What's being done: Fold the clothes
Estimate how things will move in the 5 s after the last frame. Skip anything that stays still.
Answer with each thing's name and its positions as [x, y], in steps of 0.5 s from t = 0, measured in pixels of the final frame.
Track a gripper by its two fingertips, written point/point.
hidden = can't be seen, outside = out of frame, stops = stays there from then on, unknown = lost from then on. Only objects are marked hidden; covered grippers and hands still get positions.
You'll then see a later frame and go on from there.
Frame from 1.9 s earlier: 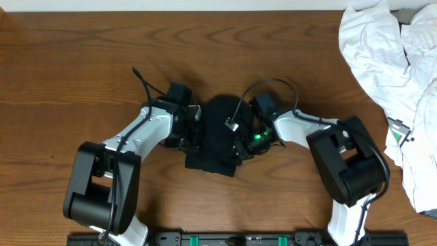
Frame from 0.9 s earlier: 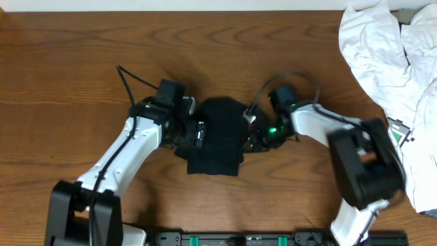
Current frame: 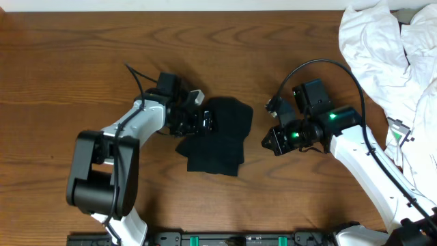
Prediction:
folded black garment: [217, 135] [203, 128] [162, 126] [113, 124] [85, 124] [85, 124] [85, 124] [83, 124] [74, 122] [62, 119] [58, 118]
robot's left gripper: [199, 130]/[218, 130] [201, 130]/[202, 130] [103, 104]/[104, 103] [64, 123]/[68, 116] [78, 142]/[86, 113] [79, 143]/[86, 113] [91, 105]/[93, 101] [103, 132]/[105, 129] [100, 137]/[101, 131] [77, 131]/[79, 124] [73, 129]/[76, 118]
robot's right gripper: [264, 143]/[264, 143] [266, 144]/[266, 144] [267, 146]/[267, 146] [267, 146]/[267, 146] [267, 146]/[267, 146] [268, 158]/[269, 158] stops

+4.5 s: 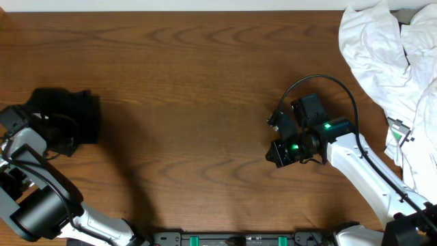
robot's left gripper: [77, 131]/[79, 124] [73, 129]/[76, 118] [112, 94]/[138, 83] [141, 121]/[173, 118] [130, 135]/[166, 138] [129, 140]/[165, 143] stops
robot's right gripper: [268, 157]/[269, 157] [267, 156]/[269, 156] [255, 131]/[272, 124] [267, 115]/[296, 108] [289, 136]/[325, 129] [300, 163]/[336, 164] [306, 173]/[342, 175] [321, 175]/[355, 181] [325, 138]/[361, 141] [314, 137]/[350, 136] [313, 138]/[349, 136]

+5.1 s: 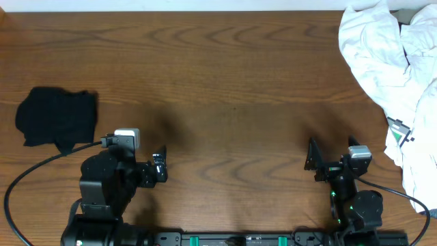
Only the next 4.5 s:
robot's left gripper: [128, 140]/[165, 143] [128, 140]/[165, 143] [128, 141]/[165, 144] [122, 156]/[159, 157] [121, 144]/[156, 143] [107, 140]/[144, 135] [110, 139]/[147, 135] [119, 137]/[155, 136] stops

